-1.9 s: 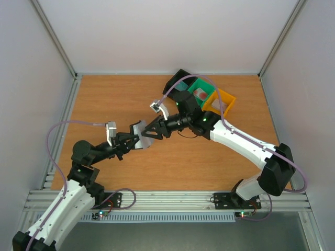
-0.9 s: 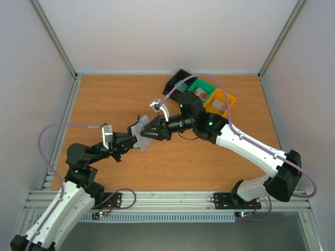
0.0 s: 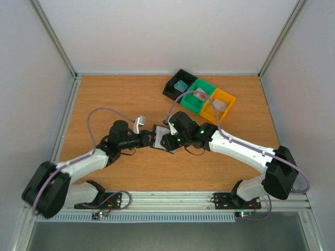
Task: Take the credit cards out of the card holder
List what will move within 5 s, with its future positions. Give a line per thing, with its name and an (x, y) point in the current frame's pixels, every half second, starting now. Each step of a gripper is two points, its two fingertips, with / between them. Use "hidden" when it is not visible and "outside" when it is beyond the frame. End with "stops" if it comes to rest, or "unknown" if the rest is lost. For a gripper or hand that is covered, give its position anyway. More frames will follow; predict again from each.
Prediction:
black card holder with clear sleeves: (163, 139) (161, 147) (160, 148) (162, 148) (162, 148) (163, 145) (168, 138) (171, 135) stops
white card with red print: hidden hidden (155, 146) (156, 147) (156, 147) (158, 143) (164, 138) (167, 135) stops
robot's left gripper: (159, 136)/(160, 136) (152, 145)/(157, 142) (146, 146)/(153, 140) (148, 145)/(155, 140) (152, 145)/(156, 142) (154, 142)/(155, 142) (160, 133)/(160, 133) (163, 131)/(163, 132) stops
robot's right gripper: (161, 145)/(167, 140) (166, 152)/(173, 147) (163, 151)/(170, 147) (162, 151)/(170, 147) (161, 151)/(170, 147) (166, 150)/(173, 147) (167, 140)/(170, 137) (175, 141)/(176, 137) (173, 139)/(174, 134) (170, 135)/(171, 134) (172, 135)/(172, 135)

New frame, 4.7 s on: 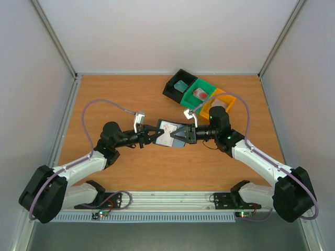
black card holder with clear sleeves: (171, 133) (173, 134) (171, 132) (171, 132) (172, 134) (172, 133) (171, 133) (159, 133) (147, 124) (147, 126) (147, 127)
white card with red print: (167, 134) (170, 136) (168, 134) (168, 133) (169, 135) (173, 135) (178, 133) (198, 113) (202, 82) (209, 91) (217, 103)
robot's left gripper: (163, 130)/(163, 131) (165, 132)/(165, 133) (164, 130)/(164, 130) (163, 129)/(164, 130) (164, 131)/(164, 132) (164, 135)/(165, 136) (164, 136)/(164, 137) (157, 136)/(157, 137) (146, 127)/(146, 127) stops
robot's right gripper: (171, 135)/(171, 135) (174, 136)/(174, 136) (173, 142)/(174, 140) (170, 137)/(171, 136) (172, 138)/(172, 138) (176, 137)/(176, 137) (181, 138)/(181, 138) (203, 114)/(203, 113) (204, 83)/(204, 83) (218, 99)/(218, 99) (221, 105)/(221, 105)

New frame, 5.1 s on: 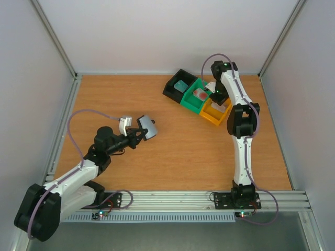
black card holder with clear sleeves: (147, 128) (147, 128) (147, 128) (147, 128) (147, 129) (147, 129) (150, 128) (155, 128) (158, 129) stops
robot's left gripper: (146, 129)/(147, 130) (146, 130)/(147, 130) (146, 130)/(147, 130) (146, 130)/(147, 130) (146, 130)/(147, 131) (146, 130)/(147, 131) (148, 131)/(148, 131) (149, 134)/(149, 135) (145, 140)/(145, 141) stops
robot's right gripper: (220, 105)/(220, 105) (221, 104)/(221, 104) (221, 103)/(221, 103) (223, 101)/(223, 100) (223, 100)/(223, 98) (223, 98)/(224, 95) (217, 88)/(218, 85) (179, 110)/(181, 95) (176, 139)/(171, 117) (177, 144)/(171, 125) (179, 137)/(176, 128)

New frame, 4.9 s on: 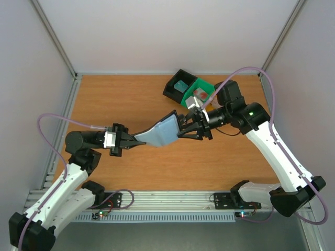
black card holder with clear sleeves: (159, 131) (159, 130) (156, 131) (153, 127) (149, 121) (147, 117) (148, 117) (148, 120) (145, 124) (149, 127) (149, 127)
robot's left gripper: (145, 141)/(145, 142) (145, 140)/(145, 141) (146, 128)/(146, 129) (145, 124)/(145, 125) (144, 121)/(145, 122) (144, 121)/(145, 122) (145, 122)/(145, 123) (145, 121)/(149, 131) (144, 119)/(146, 123) (146, 124)/(146, 125) (147, 126)/(147, 127)
robot's right gripper: (178, 137)/(176, 127) (172, 137)/(171, 130) (168, 148)/(163, 133) (167, 141)/(165, 128) (158, 140)/(158, 120) (152, 131)/(158, 111) (156, 123)/(159, 117) (153, 123)/(153, 120) (152, 128)/(153, 125) (162, 136)/(163, 123) (165, 135)/(165, 123)

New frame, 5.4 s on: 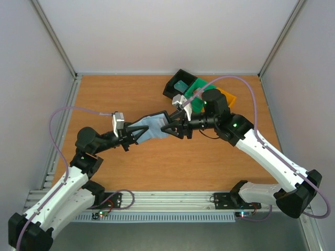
black card holder with clear sleeves: (150, 127) (150, 126) (150, 126) (150, 128) (150, 127) (150, 129) (150, 129) (150, 130) (153, 126) (175, 109) (155, 125)
robot's left gripper: (147, 126)/(147, 126) (147, 125)/(147, 126) (147, 126)/(147, 127) (147, 128)/(147, 129) (147, 128)/(148, 129) (147, 128)/(147, 128) (147, 128)/(147, 129) (147, 128)/(148, 129) (147, 128)/(147, 128) (140, 116)/(149, 130) (139, 117)/(150, 131)
robot's right gripper: (163, 130)/(164, 119) (163, 127)/(164, 117) (164, 123)/(167, 111) (168, 126)/(170, 109) (164, 124)/(165, 111) (161, 129)/(161, 117) (164, 135)/(163, 121) (162, 128)/(162, 121) (159, 124)/(159, 123) (181, 107)/(182, 106) (163, 122)/(164, 120)

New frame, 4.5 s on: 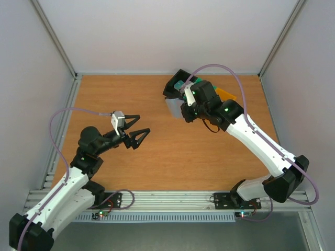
black card holder with clear sleeves: (176, 107) (153, 126) (153, 137) (151, 133) (149, 132) (149, 132) (149, 132) (148, 131) (149, 131) (146, 129) (147, 136)
robot's left gripper: (139, 116)/(149, 130) (139, 118)/(150, 131) (147, 129)/(149, 140) (148, 135)/(148, 136) (147, 134)/(147, 135) (147, 134)/(147, 135) (147, 134)/(147, 135) (147, 134)/(148, 135) (148, 134)/(148, 135) (135, 130)/(135, 130) (136, 136)/(137, 137)
robot's right gripper: (182, 108)/(183, 106) (163, 124)/(163, 122) (164, 134)/(164, 132) (165, 135)/(163, 127) (169, 142)/(167, 128) (168, 134)/(167, 125) (159, 139)/(159, 127) (153, 140)/(154, 127) (158, 134)/(158, 129) (160, 138)/(164, 123) (161, 144)/(166, 123)

